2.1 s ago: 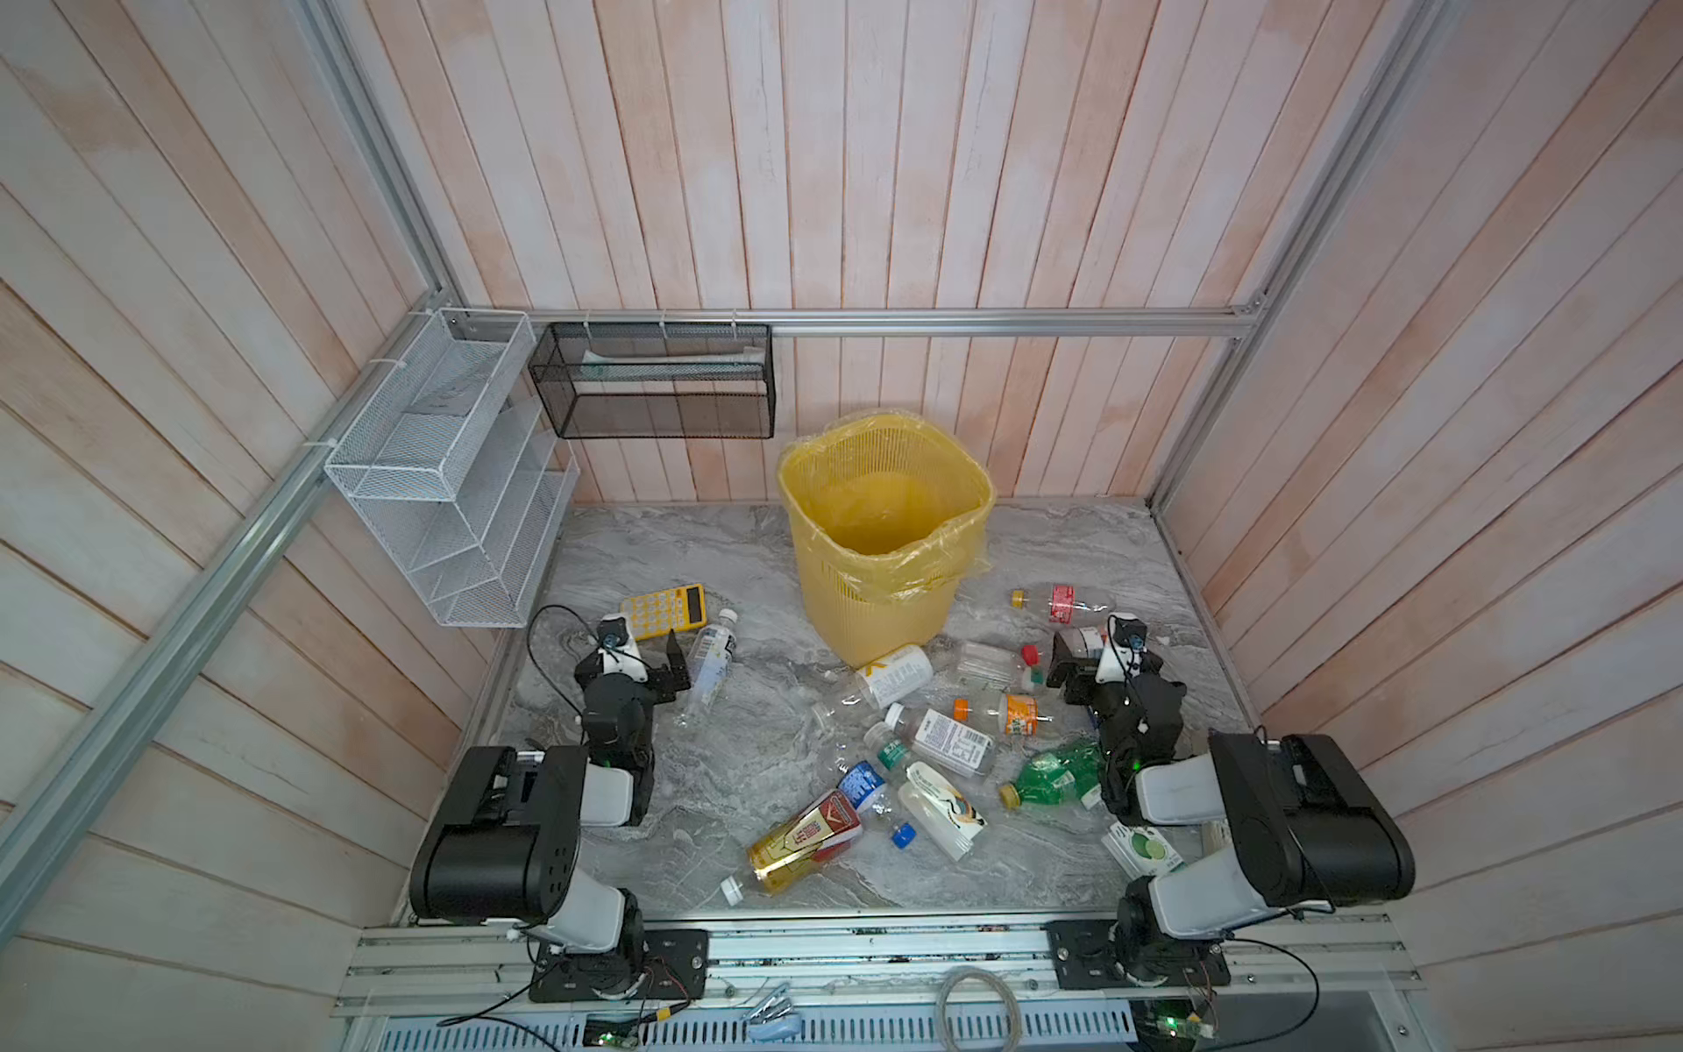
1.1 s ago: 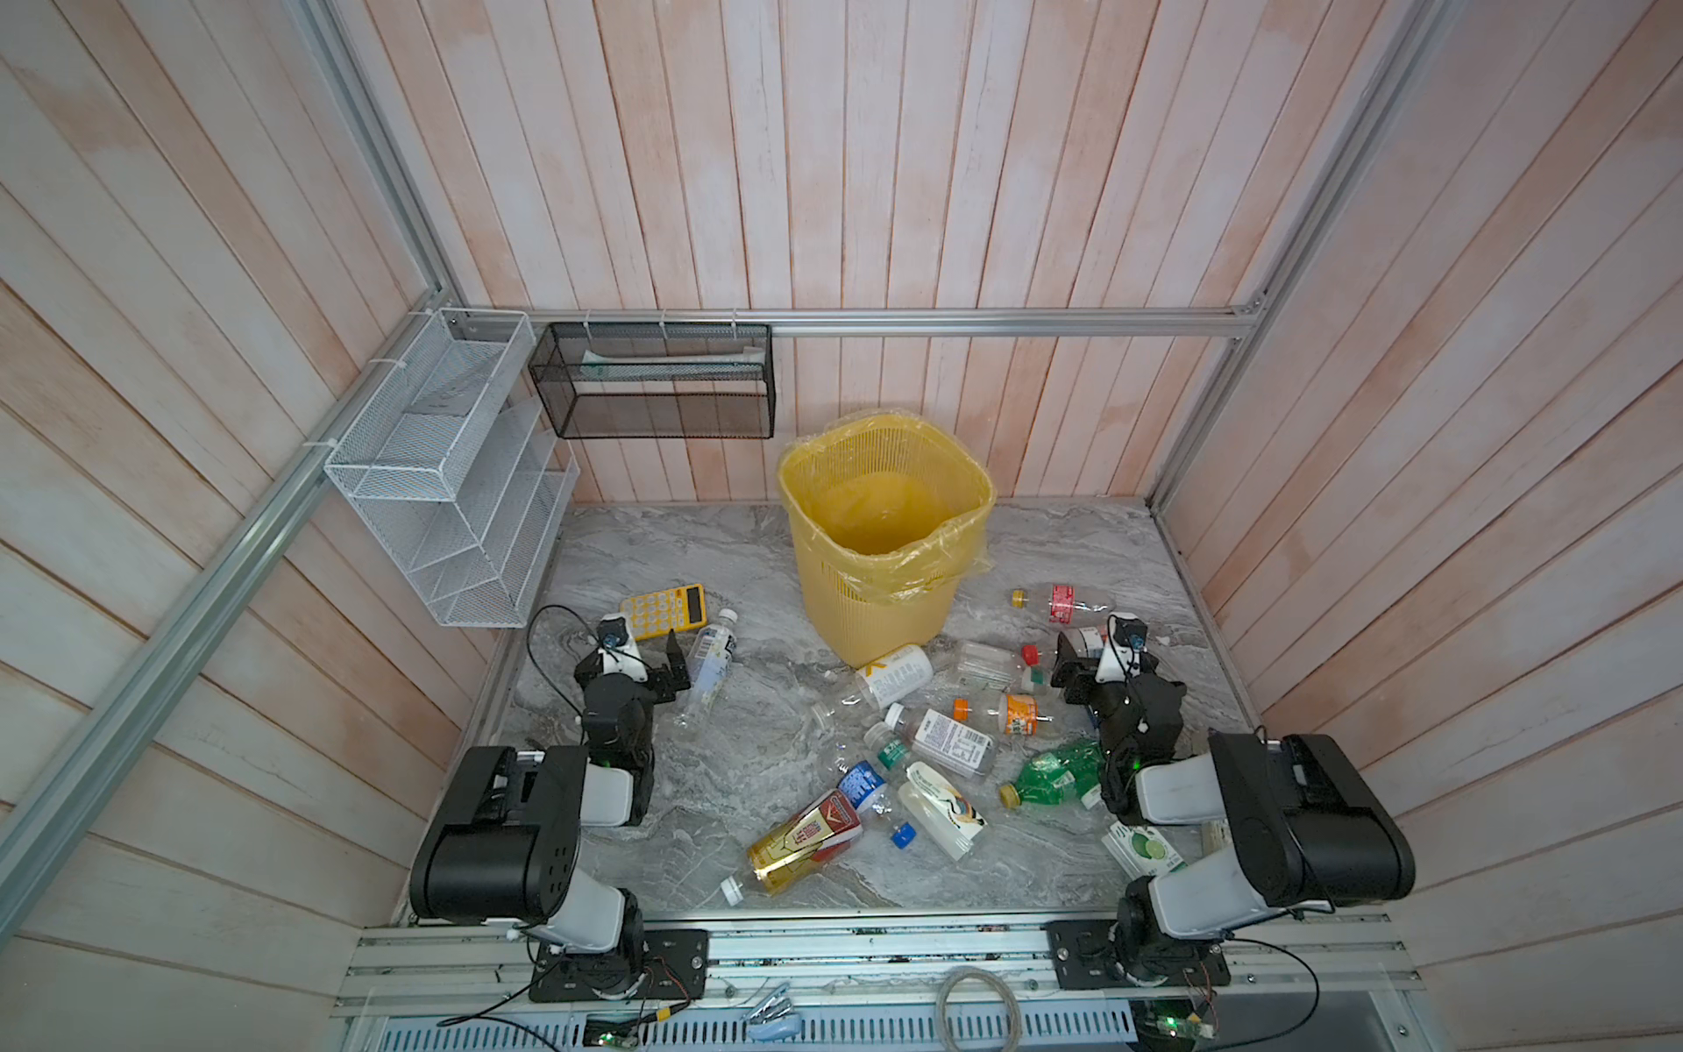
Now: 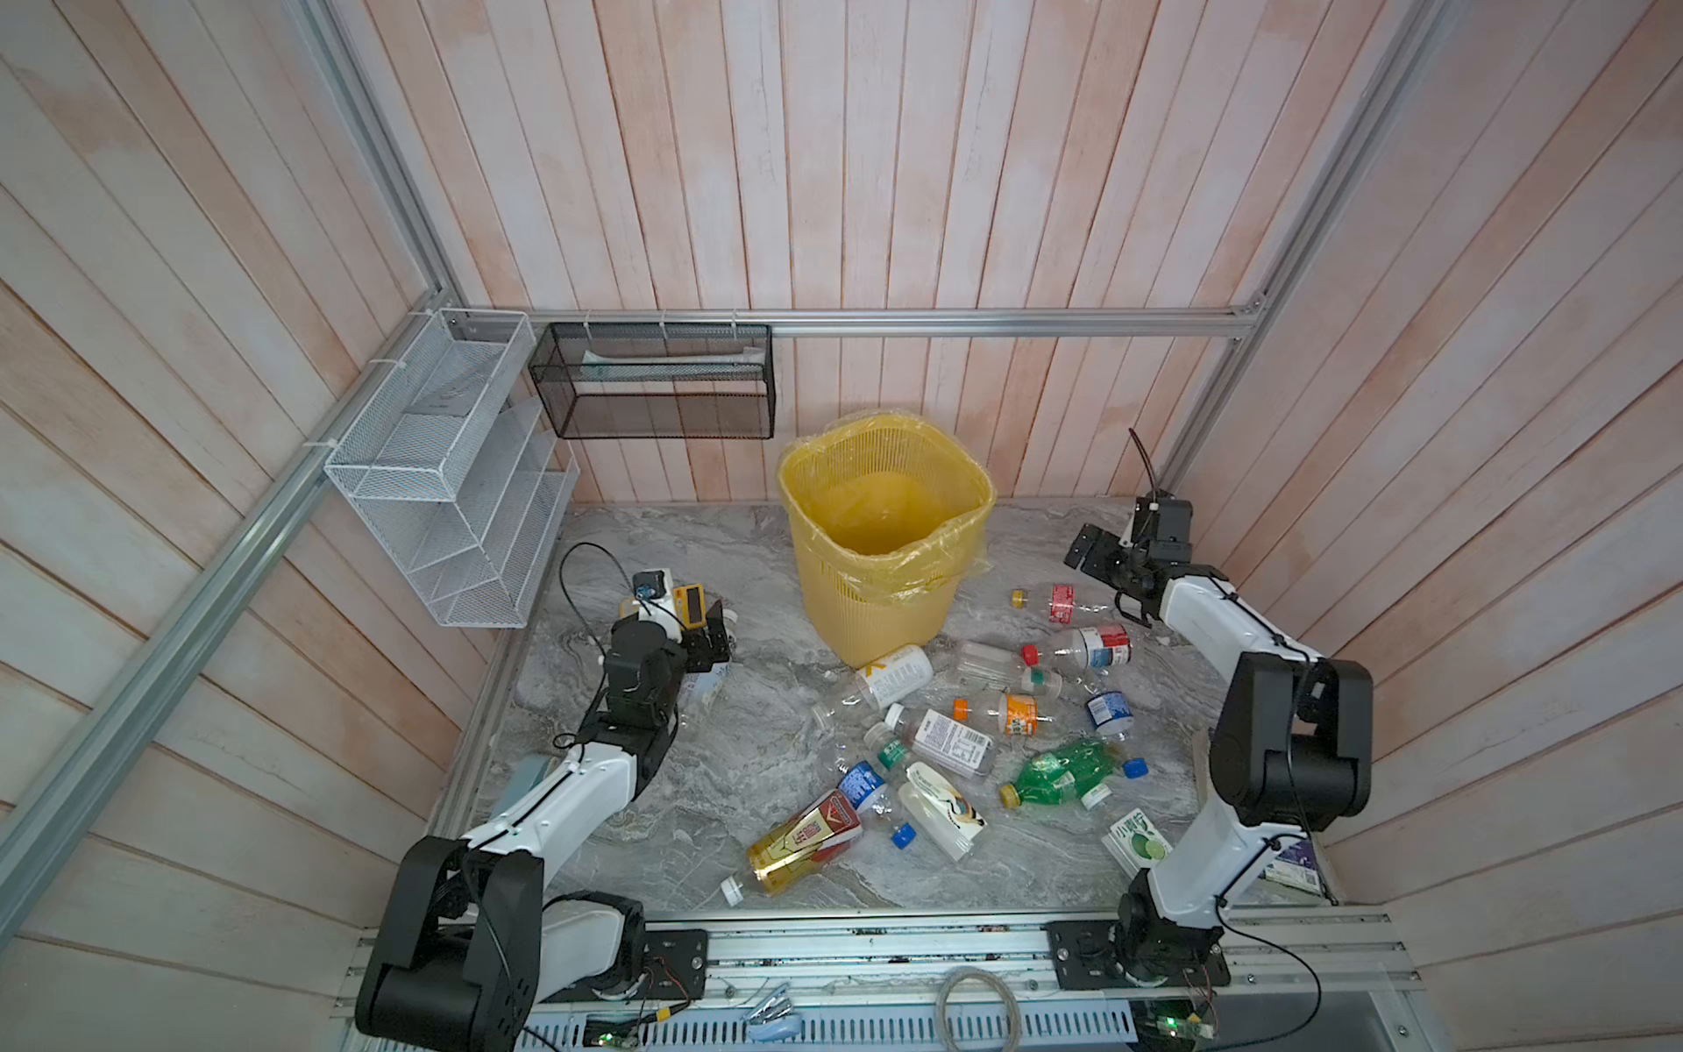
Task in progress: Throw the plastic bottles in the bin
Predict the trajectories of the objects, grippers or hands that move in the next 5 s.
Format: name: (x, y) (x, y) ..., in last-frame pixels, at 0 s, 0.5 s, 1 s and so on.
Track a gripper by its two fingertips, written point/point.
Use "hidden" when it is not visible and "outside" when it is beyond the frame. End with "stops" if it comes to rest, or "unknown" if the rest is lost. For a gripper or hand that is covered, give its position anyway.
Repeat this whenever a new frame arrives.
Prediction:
small red-label bottle with yellow cap: (1060, 602) (1060, 602) (1060, 602) (1062, 601) (1064, 600) (1065, 589) (1128, 469) (982, 450) hidden hidden hidden
robot's left gripper: (654, 608)/(719, 605) (655, 609)/(720, 605) (657, 614)/(722, 610) (658, 614)/(722, 610) (658, 614)/(722, 610) (657, 615)/(721, 610) (649, 614)/(713, 603) (648, 622)/(712, 610) (645, 629)/(710, 617) (663, 636)/(726, 628) (694, 653)/(745, 650)
robot's right gripper: (1077, 540)/(1130, 566) (1072, 546)/(1114, 585) (1071, 556)/(1106, 602) (1062, 565)/(1095, 610) (1058, 564)/(1089, 594) (1054, 568)/(1075, 584) (1128, 426)/(1151, 440) (978, 370)/(1008, 376) (996, 380)/(1055, 383) (1025, 469)/(1081, 480) (1043, 525)/(1099, 541)

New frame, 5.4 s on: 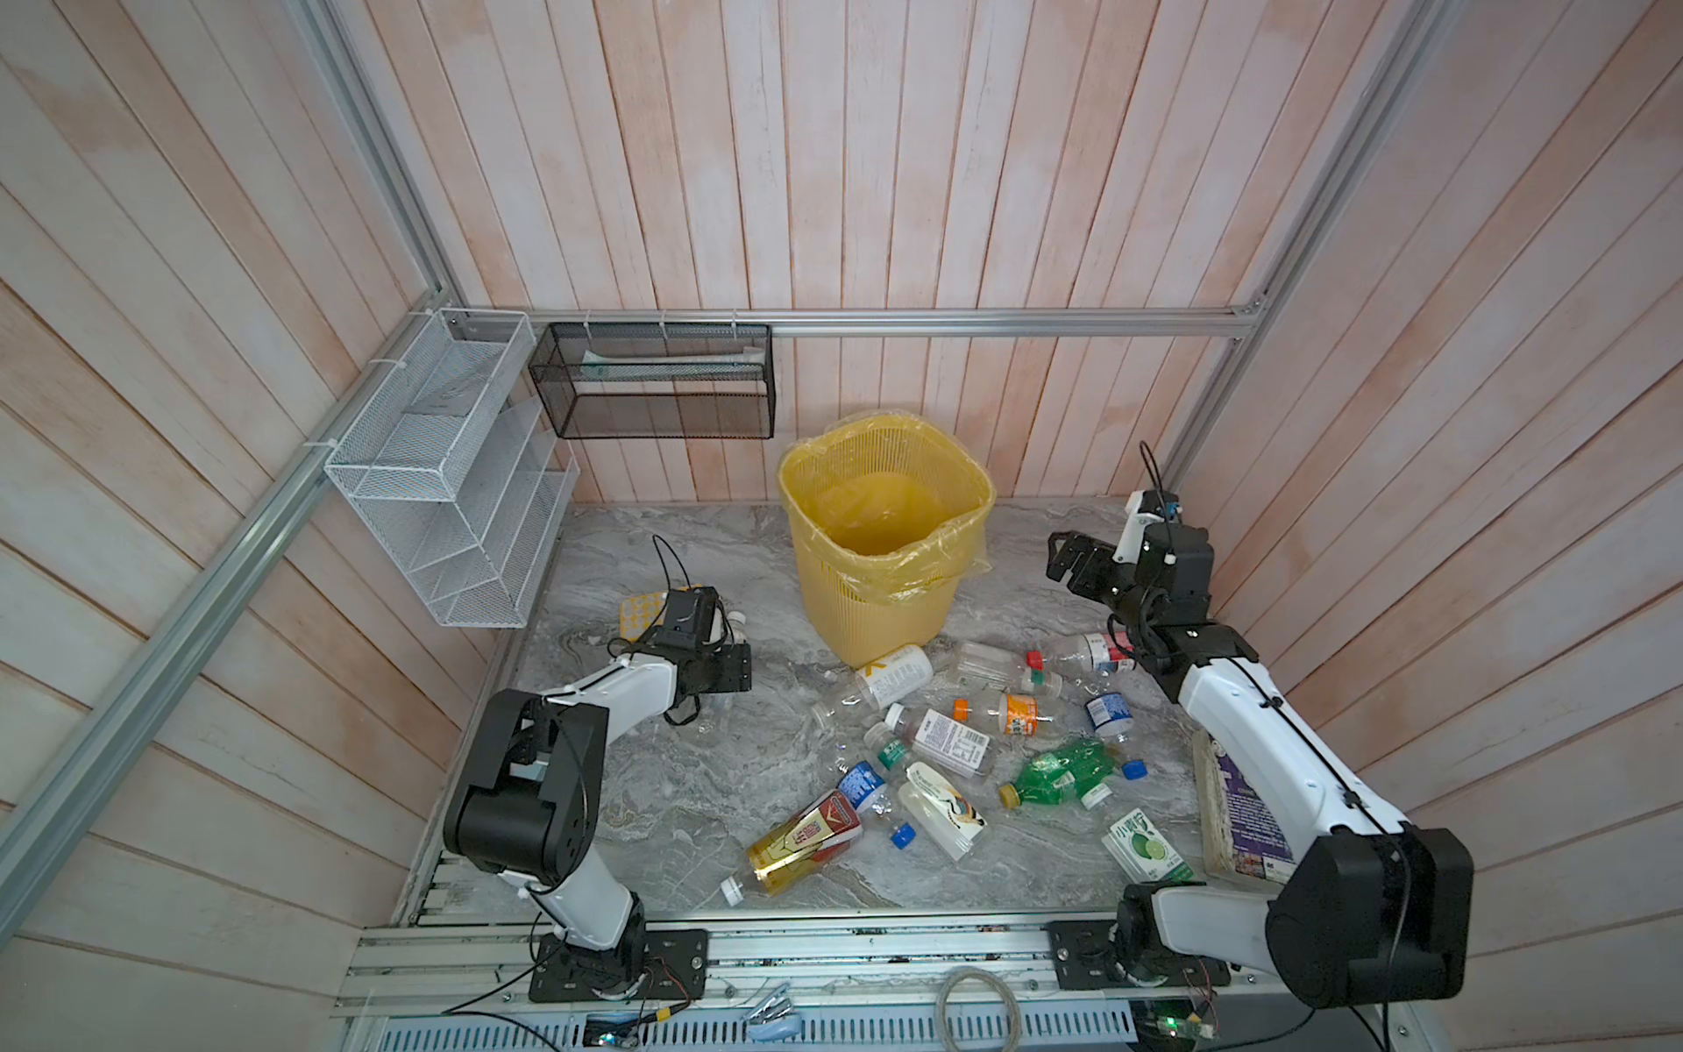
clear water bottle with white cap: (713, 660) (710, 627) (733, 507) (811, 422) (877, 522) hidden hidden hidden hidden hidden hidden
clear bottle with red cap: (1089, 652) (1089, 652) (1089, 652) (1089, 652) (1089, 652) (1089, 652) (1089, 652) (1089, 650) (1090, 631) (1087, 556) (1078, 399)
robot's left gripper: (704, 669)/(750, 667) (712, 659)/(747, 658) (673, 489)/(714, 487) (827, 389)/(893, 402) (755, 394)/(836, 404) (743, 477)/(819, 489) (726, 507)/(803, 518) (721, 517)/(797, 527) (712, 525)/(788, 533) (681, 546)/(755, 544) (680, 569)/(750, 564)
robot's right gripper: (1055, 535)/(1112, 554) (1071, 537)/(1128, 560) (1086, 543)/(1142, 567) (1096, 548)/(1153, 573) (1100, 552)/(1159, 579) (1117, 584)/(1170, 621) (1102, 626)/(1146, 668) (1085, 618)/(1121, 656) (1072, 605)/(1094, 631) (1088, 551)/(1104, 572) (1118, 360)/(1131, 378)

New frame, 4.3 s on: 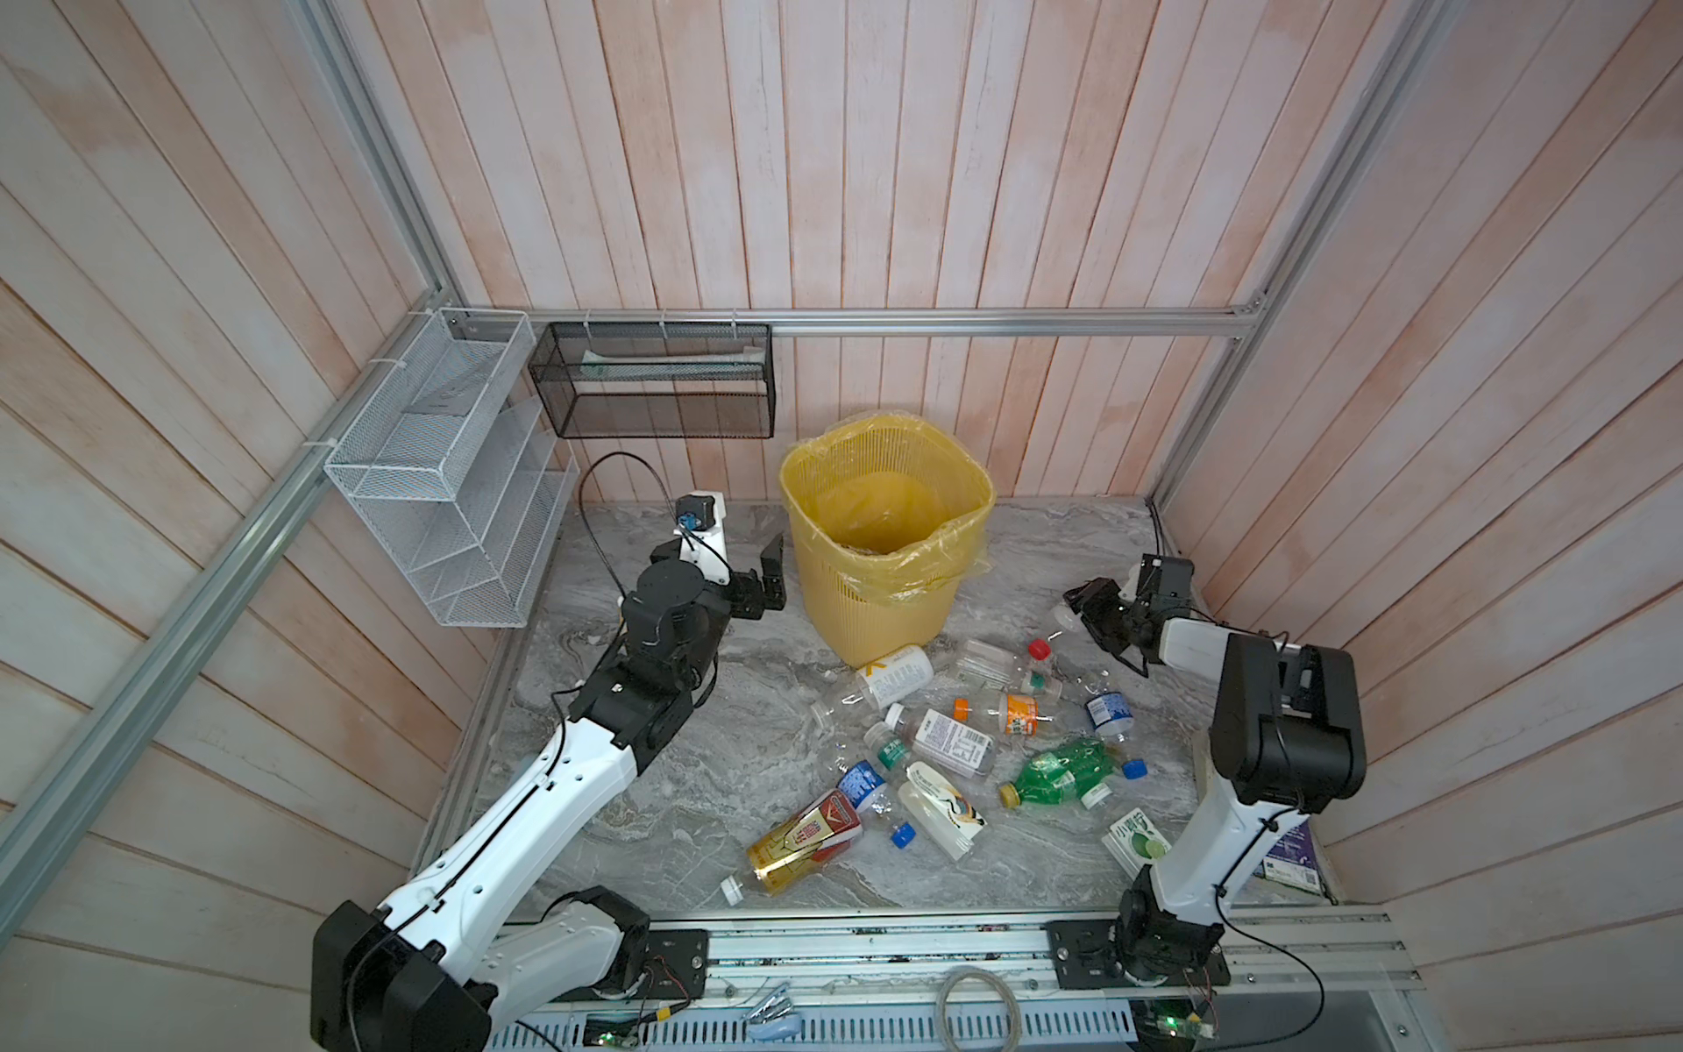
clear bottle with red cap: (1091, 618) (1081, 462) (960, 455) hidden hidden hidden hidden hidden hidden hidden hidden
red and gold tea bottle: (799, 844) (799, 844) (799, 844) (799, 844) (799, 844) (799, 844) (802, 850) (808, 860) (814, 849) (792, 703) (807, 480)
robot's left gripper: (704, 532)/(779, 539) (676, 563)/(747, 558) (686, 576)/(756, 571) (708, 584)/(778, 586) (809, 676)/(869, 714) (828, 772)/(883, 824) (806, 814)/(860, 857) (804, 831)/(847, 866) (811, 819)/(847, 848) (786, 672)/(830, 688) (753, 458)/(799, 459)
robot's right gripper: (1071, 590)/(1087, 612) (1149, 430)/(1163, 450) (970, 343)/(1002, 359) (1053, 376)/(1101, 391) (1079, 522)/(1127, 544) (1092, 542)/(1142, 567) (1092, 546)/(1141, 572) (1093, 549)/(1141, 576) (1094, 551)/(1141, 580) (1104, 571)/(1153, 604) (1127, 585)/(1173, 623)

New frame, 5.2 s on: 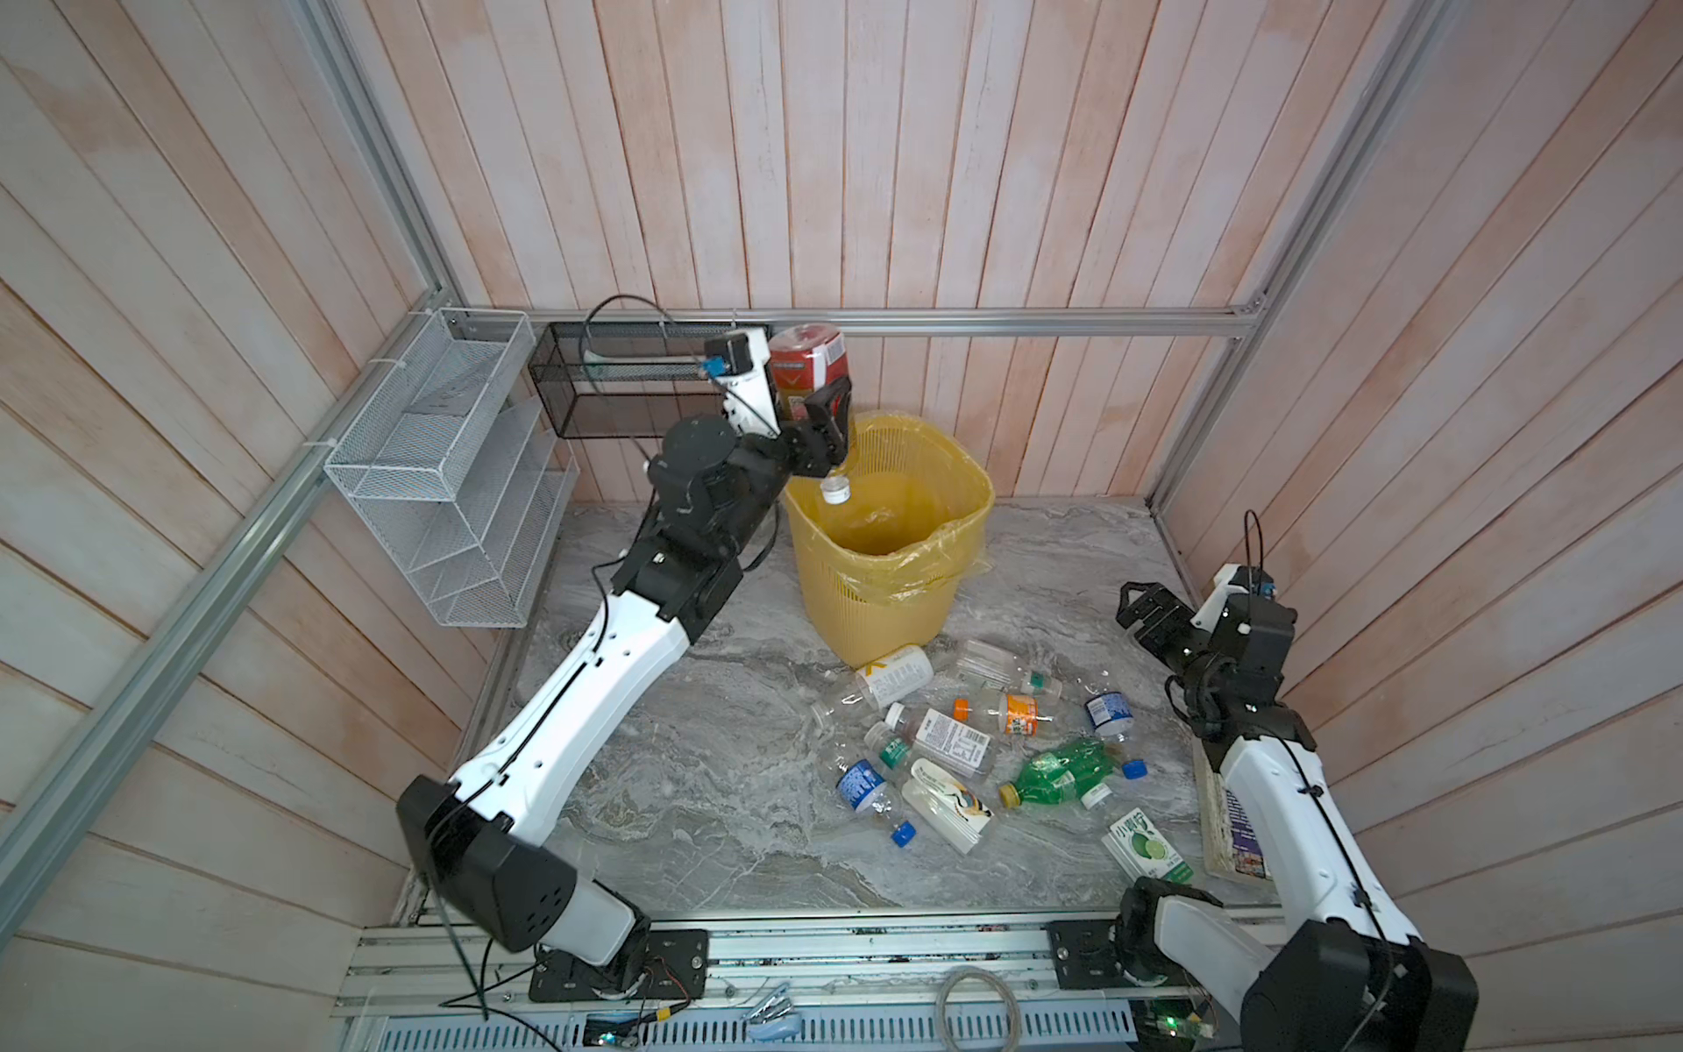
red and gold tea bottle: (815, 402) (861, 523) (878, 559) stops
blue-label bottle with blue cap: (1110, 715) (1110, 715) (1110, 715) (1110, 718) (1110, 716) (1116, 689) (1110, 608) (1070, 445) (907, 529) (860, 537) (860, 537)
robot's left gripper: (794, 382)/(849, 382) (797, 419)/(875, 426) (771, 488)/(846, 499) (725, 525)/(797, 525) (724, 526)/(795, 524) (722, 528)/(794, 525) (697, 542)/(766, 530) (693, 566)/(759, 552) (699, 575)/(765, 562) (719, 577)/(787, 572) (801, 602)/(871, 621)
robot's right gripper: (1129, 585)/(1175, 623) (1136, 592)/(1184, 631) (1127, 657)/(1170, 690) (1106, 681)/(1150, 701) (1089, 693)/(1133, 708) (1093, 692)/(1125, 702) (1124, 594)/(1154, 605) (1062, 409)/(1083, 416) (951, 407)/(1000, 413) (1031, 460)/(1089, 468) (1082, 596)/(1139, 626)

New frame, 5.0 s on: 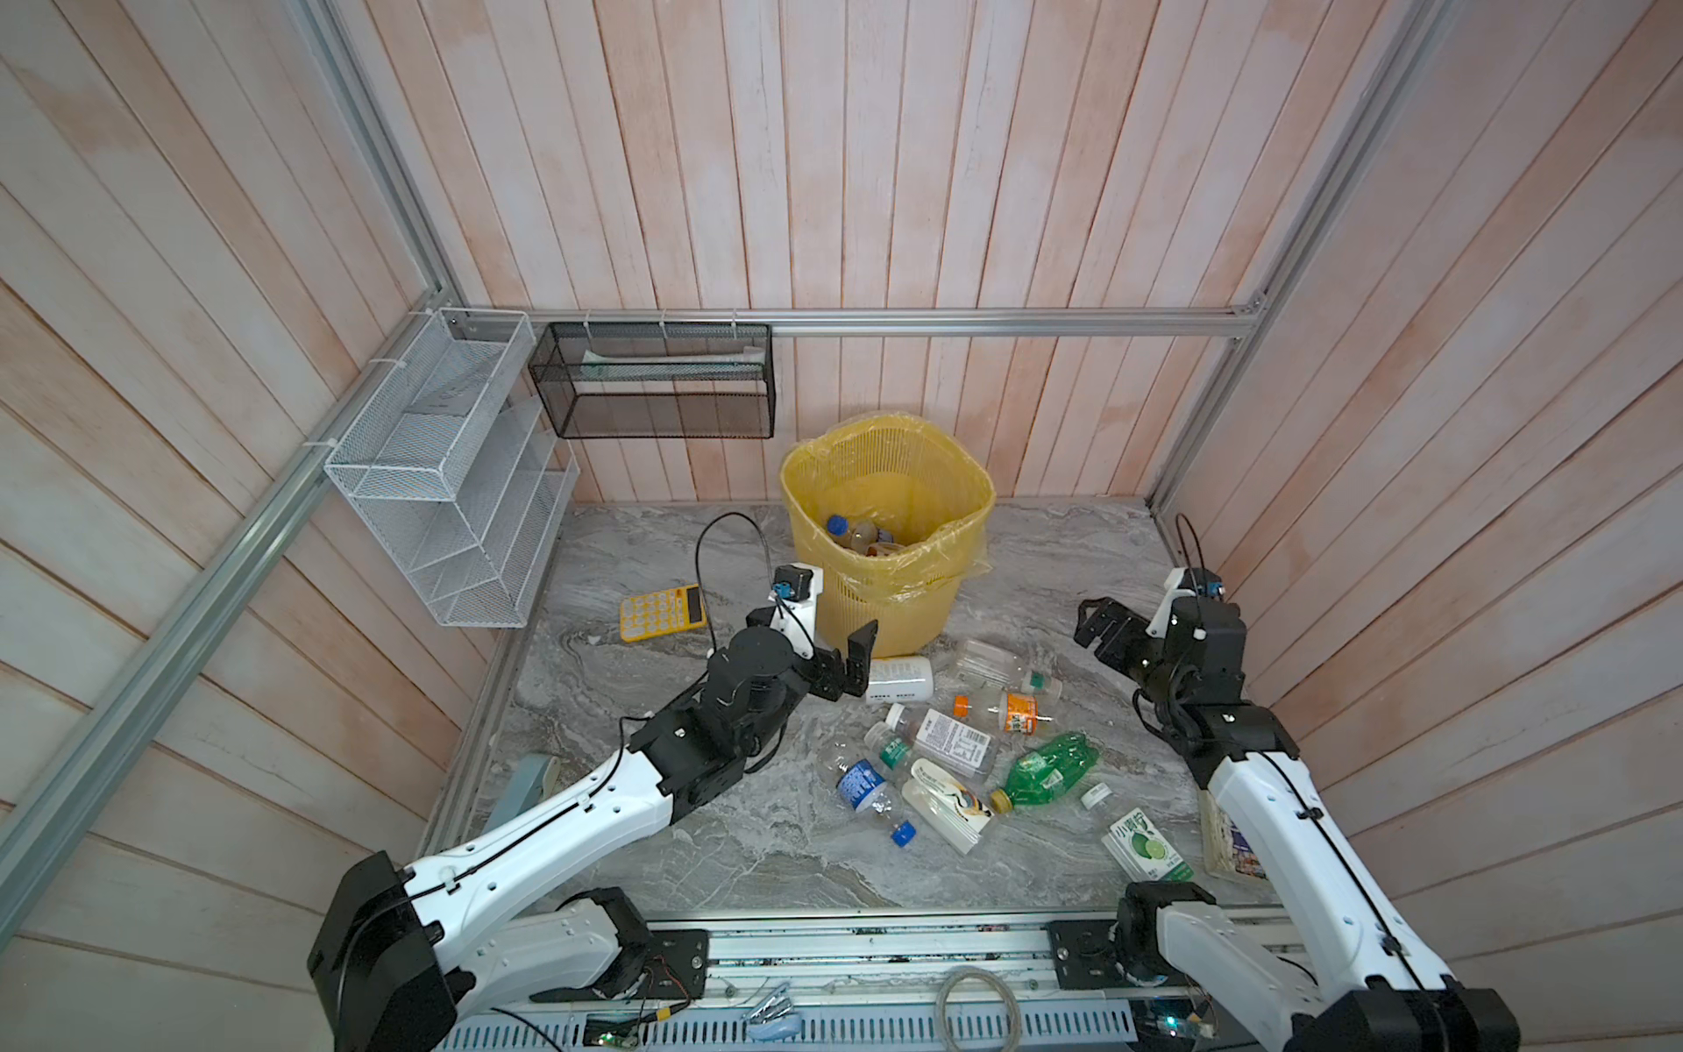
cream-label bottle with green cap: (939, 800) (939, 800) (939, 800) (939, 800) (940, 800) (944, 802) (947, 802) (948, 796) (957, 767) (944, 615) (887, 458)
blue-label bottle with blue cap: (868, 792) (868, 792) (868, 792) (868, 792) (868, 794) hidden (842, 823) (828, 839) stops
robot's left gripper: (805, 605)/(875, 626) (853, 630)/(917, 674) (934, 698)/(965, 776) (965, 771)/(964, 845) (972, 780)/(963, 846) (962, 780)/(952, 843) (959, 777)/(950, 835) (959, 779)/(952, 828) (978, 740)/(982, 791) (933, 576)/(967, 623) (865, 398)/(917, 433)
robot's right gripper: (1085, 603)/(1141, 635) (1114, 663)/(1150, 720) (1118, 678)/(1150, 740) (1126, 669)/(1163, 727) (1126, 665)/(1164, 722) (1121, 663)/(1160, 719) (1121, 662)/(1159, 718) (1122, 662)/(1159, 717) (1124, 659)/(1161, 714) (1120, 646)/(1158, 698) (1117, 640)/(1157, 688)

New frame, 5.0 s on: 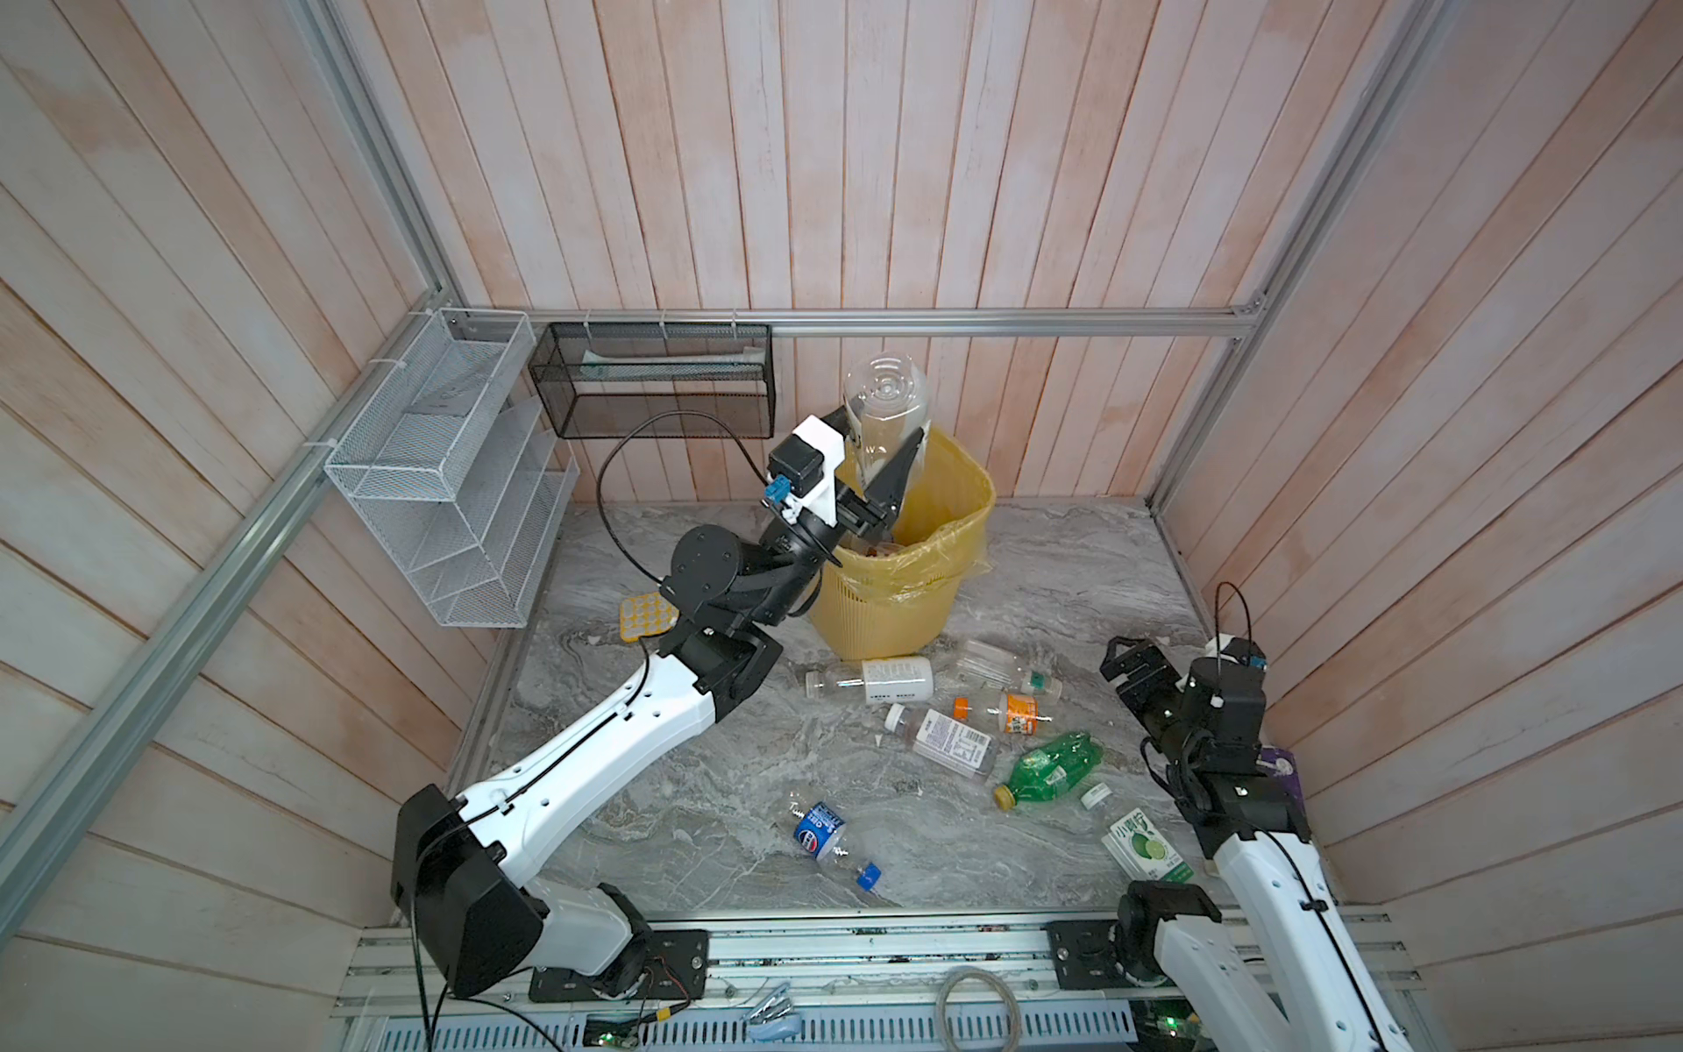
cream-label bottle with green cap: (884, 447) (876, 470) (841, 539) stops
lime-label bottle with white cap: (1136, 839) (1136, 839) (1136, 839) (1136, 839) (1136, 839) (1136, 839) (1140, 837) (1149, 818) (1156, 802) stops
robot's left gripper: (867, 395)/(919, 430) (847, 391)/(922, 422) (819, 385)/(905, 425) (742, 484)/(824, 506) (737, 504)/(818, 526) (738, 514)/(818, 537) (740, 519)/(818, 542) (738, 520)/(817, 544) (742, 520)/(819, 545) stops
robot's right gripper: (1117, 640)/(1157, 688) (1116, 640)/(1157, 687) (1122, 640)/(1165, 689) (1129, 692)/(1161, 756) (1117, 743)/(1136, 817) (1112, 769)/(1130, 847) (1113, 782)/(1129, 852) (1116, 778)/(1130, 827) (1105, 746)/(1126, 803) (1153, 735)/(1192, 805) (1124, 769)/(1175, 826)

